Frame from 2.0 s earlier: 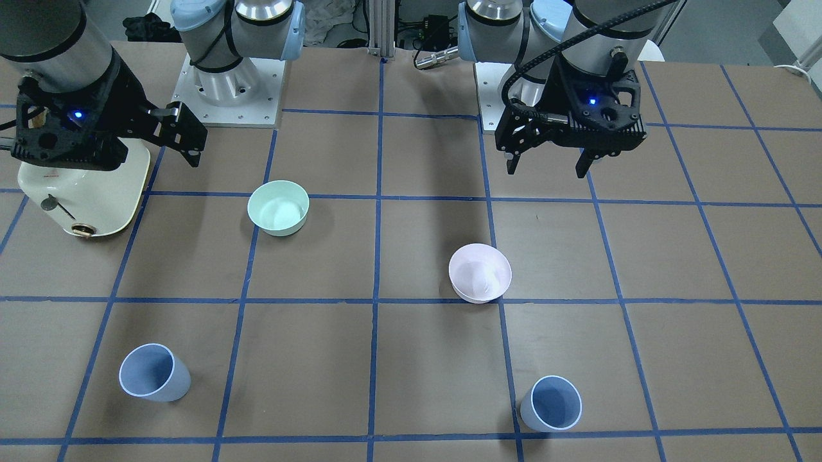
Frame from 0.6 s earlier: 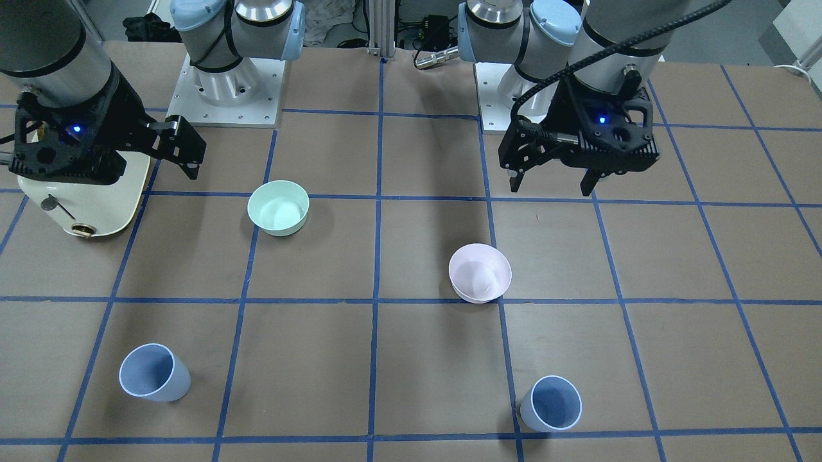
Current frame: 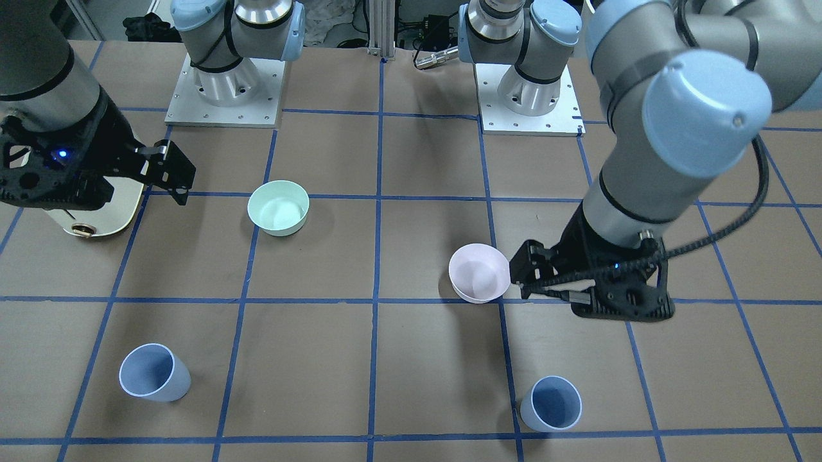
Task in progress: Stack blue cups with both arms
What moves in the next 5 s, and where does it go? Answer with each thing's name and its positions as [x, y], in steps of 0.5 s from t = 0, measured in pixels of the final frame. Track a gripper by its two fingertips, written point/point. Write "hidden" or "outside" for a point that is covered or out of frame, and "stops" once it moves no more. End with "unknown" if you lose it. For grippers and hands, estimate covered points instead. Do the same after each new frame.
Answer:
blue cup: [155, 372] [155, 372] [155, 372] [155, 372] [155, 372] [151, 368] [144, 362] [148, 355] [166, 350] [216, 333] [284, 307]
blue cup: [551, 404] [551, 404] [551, 404] [551, 404] [551, 404] [508, 388] [443, 363] [399, 353] [383, 344] stops
robot's left gripper: [591, 296]/[525, 292] [581, 381]/[522, 379] [563, 395]/[516, 393] [542, 396]/[531, 395] [539, 396]/[537, 396] [507, 376]/[505, 375] [425, 351]/[423, 351] [373, 341]/[372, 341] [363, 333]/[361, 333] [387, 323]/[345, 320] [464, 225]/[403, 214]
robot's right gripper: [183, 201]/[115, 197] [151, 279]/[82, 278] [140, 350]/[77, 349] [150, 365]/[92, 364] [161, 366]/[109, 365] [145, 366]/[131, 366] [127, 363]/[124, 363] [128, 356]/[125, 356] [148, 349]/[145, 349] [174, 343]/[171, 342] [245, 311]/[242, 310]

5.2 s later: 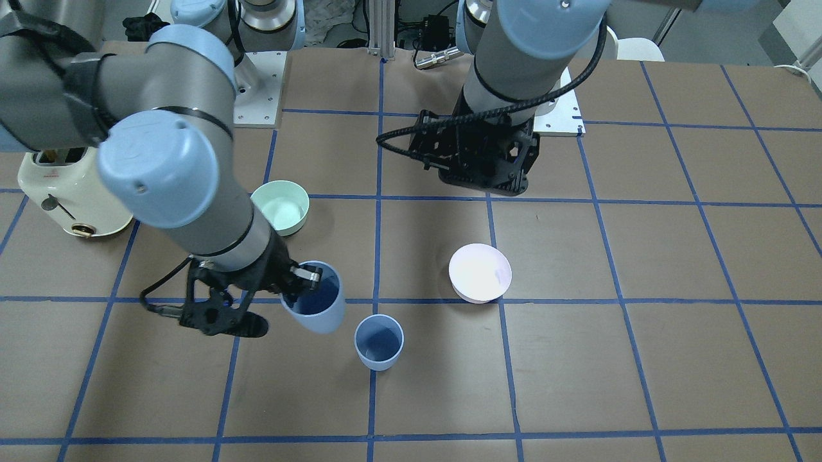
blue cup: [313, 296] [352, 294] [380, 295] [381, 304] [378, 311] [375, 319] [371, 327] [369, 339] stops
robot's left gripper: [493, 177]/[433, 166] [531, 176]/[472, 170] [542, 185]/[482, 178] stops
robot's right gripper: [295, 294]/[291, 294] [355, 281]/[352, 281] [360, 292]/[357, 291] [361, 301]/[358, 300] [358, 305]/[355, 304] [351, 314]/[348, 313] [348, 318]/[345, 317] [361, 328]/[332, 320] [332, 304]/[274, 286] [252, 243]/[187, 233] [214, 181]/[150, 175]

